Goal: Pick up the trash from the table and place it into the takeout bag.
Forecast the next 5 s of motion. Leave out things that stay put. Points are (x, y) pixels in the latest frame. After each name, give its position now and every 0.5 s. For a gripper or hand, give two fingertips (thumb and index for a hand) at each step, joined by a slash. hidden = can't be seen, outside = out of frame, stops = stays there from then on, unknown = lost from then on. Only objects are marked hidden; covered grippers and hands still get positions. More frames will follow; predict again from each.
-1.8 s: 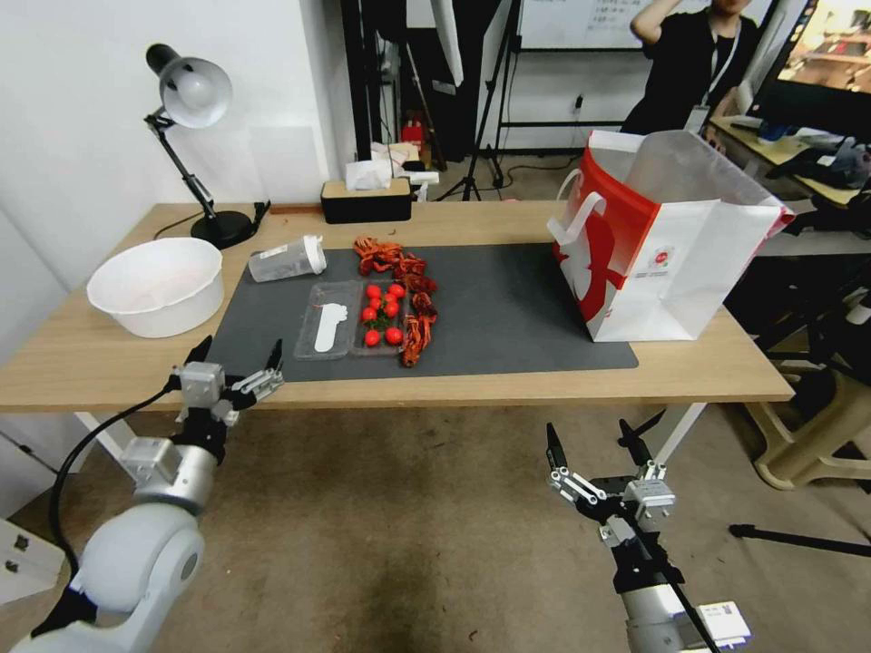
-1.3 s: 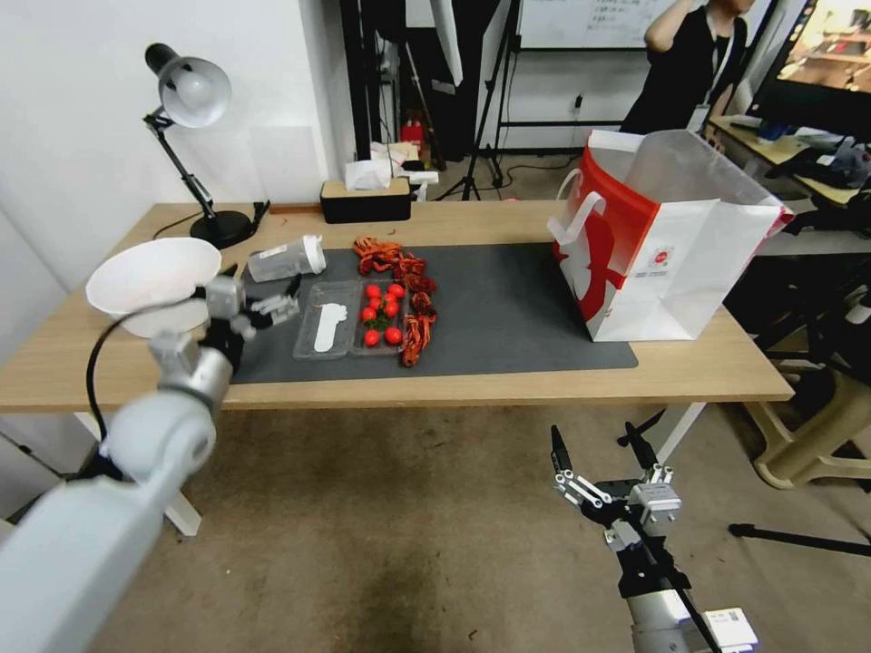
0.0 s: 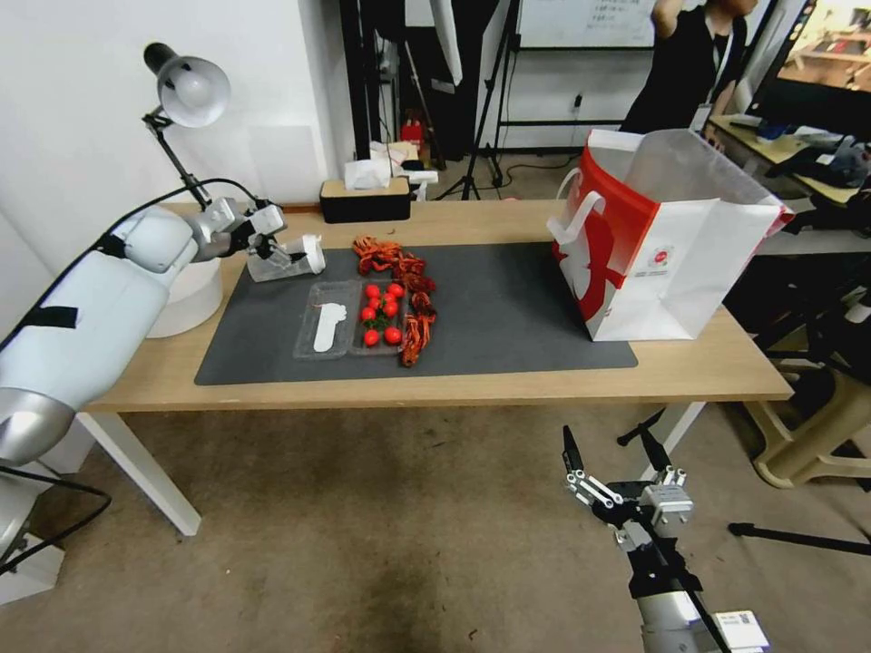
clear plastic cup with white lid: (287, 258) (287, 258) (287, 258) (287, 258) (288, 260) (291, 263) (352, 206) (427, 133) (514, 119) (603, 120) (693, 121)
robot's left gripper: (278, 208)/(303, 253) (274, 224)/(294, 267) (271, 232)/(291, 274) (277, 235)/(296, 276) (279, 244)/(296, 281) (285, 270)/(293, 286) (315, 229)/(316, 231) (442, 135)/(442, 136) (622, 98)/(622, 99) (678, 138)/(679, 139) (697, 135)/(698, 136)
robot's right gripper: (642, 424)/(569, 425) (642, 425)/(569, 427) (649, 430)/(575, 431) (648, 431)/(574, 432) (666, 418)/(592, 419) (636, 427)/(565, 430) (635, 420)/(563, 423) (639, 418)/(566, 421) (642, 424)/(567, 426) (640, 431)/(564, 434) (636, 433)/(560, 436)

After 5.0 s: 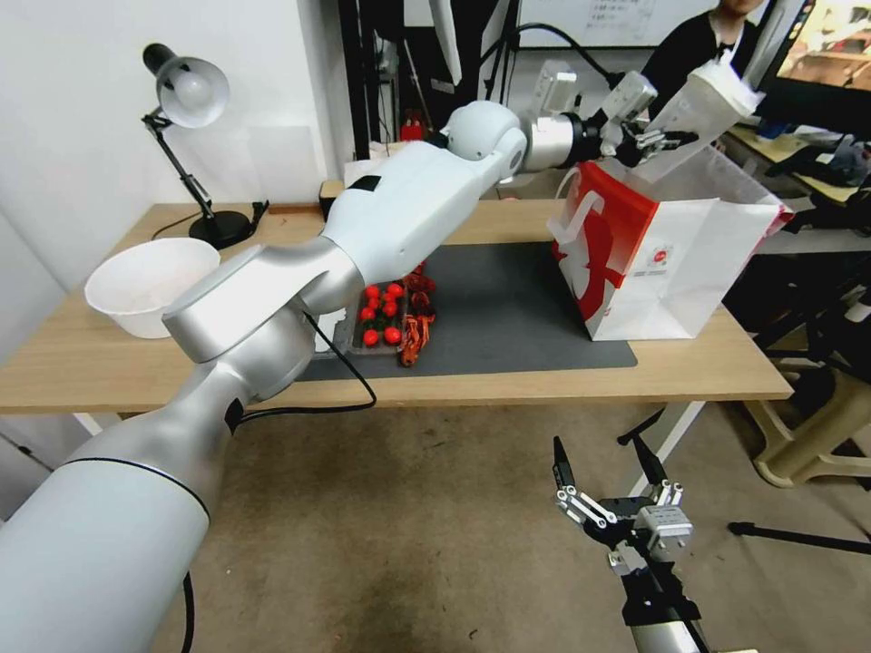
clear plastic cup with white lid: (693, 121) (700, 140) hidden hidden hidden hidden hidden hidden hidden hidden hidden
hand on the right: outside outside (710, 142)/(721, 151) (709, 141)/(720, 150) (707, 140)/(718, 148) (704, 137)/(714, 145) (695, 132)/(705, 139) outside (703, 134)/(714, 142) (697, 134)/(709, 143) (704, 117)/(711, 124)
robot's left gripper: (697, 135)/(698, 136) (698, 151)/(703, 158) (681, 131)/(707, 164) (627, 134)/(660, 180) (535, 105)/(589, 129) (407, 169)/(462, 172) (357, 225)/(409, 216) (293, 280)/(345, 272) (251, 291)/(308, 297) (216, 314)/(281, 324) (194, 333)/(261, 338)
robot's right gripper: (636, 433)/(560, 436) (638, 433)/(561, 436) (636, 436)/(559, 438) (632, 440)/(557, 443) (627, 441)/(552, 443) (624, 444)/(550, 447) (615, 448)/(543, 451) (608, 454)/(536, 457) stops

